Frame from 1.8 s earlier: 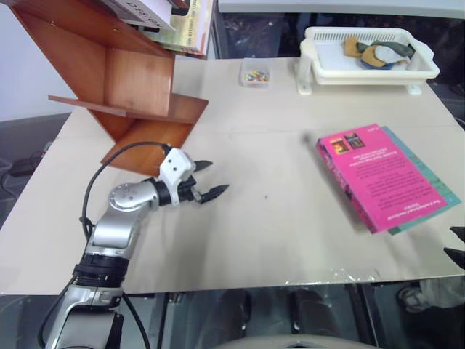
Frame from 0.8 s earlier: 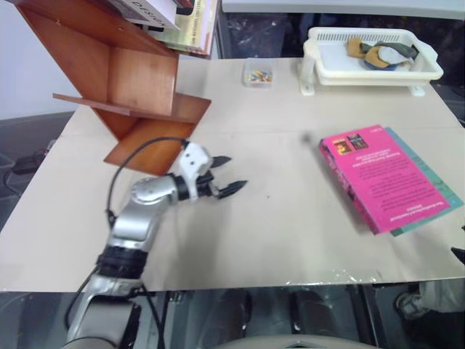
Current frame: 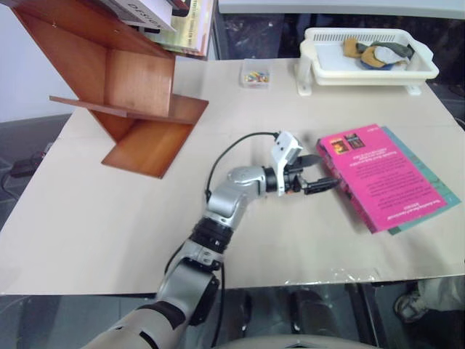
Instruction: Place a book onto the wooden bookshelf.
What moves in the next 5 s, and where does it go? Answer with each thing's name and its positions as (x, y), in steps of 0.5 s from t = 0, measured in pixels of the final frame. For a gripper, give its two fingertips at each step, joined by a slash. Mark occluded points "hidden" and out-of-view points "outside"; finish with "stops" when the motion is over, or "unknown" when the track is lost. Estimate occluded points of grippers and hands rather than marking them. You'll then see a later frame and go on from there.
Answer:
left gripper: (323, 158)/(340, 182) (336, 170)/(357, 178) (330, 176)/(350, 174) (319, 181)/(339, 173) (317, 178)/(333, 162) (328, 178)/(347, 161) (344, 177)/(365, 160) (359, 169)/(381, 158) (299, 149)/(320, 159) (262, 138)/(282, 163) (256, 139)/(274, 169)
right gripper: outside outside outside outside outside outside outside outside outside (464, 173)/(457, 186) (464, 158)/(445, 167)

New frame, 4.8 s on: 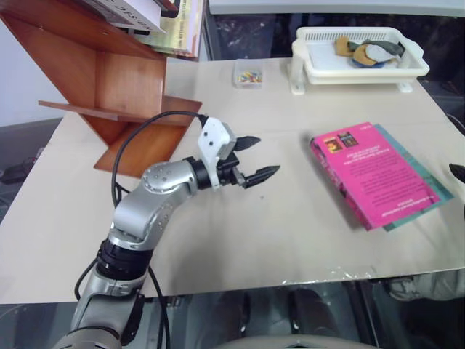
pink book: (371, 174) (371, 174) (365, 172) (356, 169) (345, 167) (332, 166) (320, 165) (319, 166) (326, 167) stops
teal book: (386, 176) (386, 176) (381, 175) (374, 174) (363, 173) (350, 173) (340, 173) (340, 174) (346, 176) stops
left gripper: (262, 139)/(280, 167) (248, 140)/(264, 173) (252, 144)/(265, 181) (254, 145)/(265, 184) (253, 145)/(265, 184) (251, 147)/(264, 185) (247, 149)/(261, 185) (247, 144)/(262, 178) (262, 139)/(280, 162) (277, 147)/(295, 151) (286, 161)/(302, 150)
right gripper: (464, 155)/(448, 165) (464, 163)/(440, 171) (452, 171)/(431, 177) (438, 174)/(420, 179) (419, 168)/(404, 173) (402, 156)/(385, 162) (390, 152)/(372, 159) (403, 153)/(388, 167) (420, 171)/(413, 195) (430, 191)/(425, 221) (435, 195)/(429, 227)

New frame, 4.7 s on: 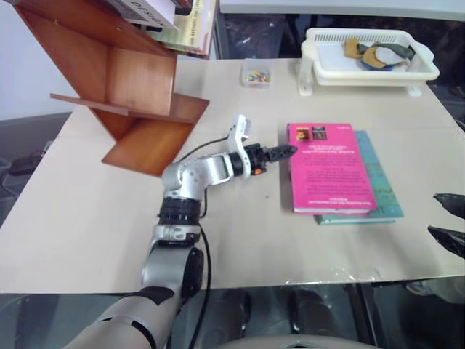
pink book: (329, 168) (329, 168) (333, 171) (336, 173) (338, 170) (321, 146) (300, 121) (288, 104) (271, 109) (209, 106) (170, 103)
left gripper: (280, 153)/(298, 149) (289, 166)/(304, 151) (300, 176)/(315, 159) (310, 185)/(324, 167) (313, 183)/(320, 174) (300, 166)/(307, 157) (279, 147)/(286, 143) (258, 115)/(263, 122) (236, 92)/(234, 108) (187, 89)/(184, 104) (154, 86)/(152, 101)
right gripper: (433, 196)/(427, 228) (437, 194)/(430, 227) (437, 193)/(431, 228) (438, 193)/(431, 230) (437, 194)/(429, 230) (433, 186)/(433, 215) (423, 174)/(430, 195) (406, 159)/(416, 174) (398, 148)/(407, 162) (396, 130)/(410, 146) (394, 113)/(412, 133)

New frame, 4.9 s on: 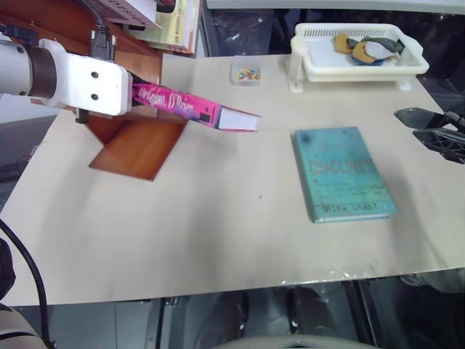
pink book: (171, 105) (166, 95) (145, 84) (109, 79) (92, 79) (84, 81) (86, 92) (93, 104) stops
left gripper: (156, 88)/(153, 103) (147, 77)/(145, 94) (119, 67)/(118, 84) (76, 63)/(75, 81) (58, 65)/(58, 83) (52, 69)/(53, 88) (47, 70)/(53, 102) (34, 66)/(48, 118) (23, 67)/(37, 118) (27, 57)/(45, 113) (96, 63)/(114, 120)
right gripper: (394, 113)/(412, 132) (393, 115)/(410, 135) (393, 117)/(408, 136) (393, 117)/(406, 135) (395, 117)/(407, 136) (397, 119)/(409, 138) (401, 121)/(414, 140) (405, 119)/(417, 139) stops

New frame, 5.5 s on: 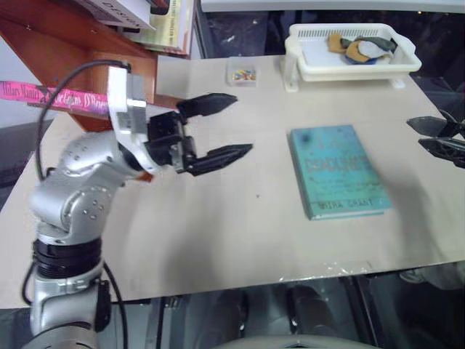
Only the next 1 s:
pink book: (93, 104) (101, 100) (108, 97)
teal book: (338, 172) (345, 174) (350, 175)
left gripper: (238, 99)/(254, 146) (215, 99)/(247, 120) (185, 89)/(226, 95)

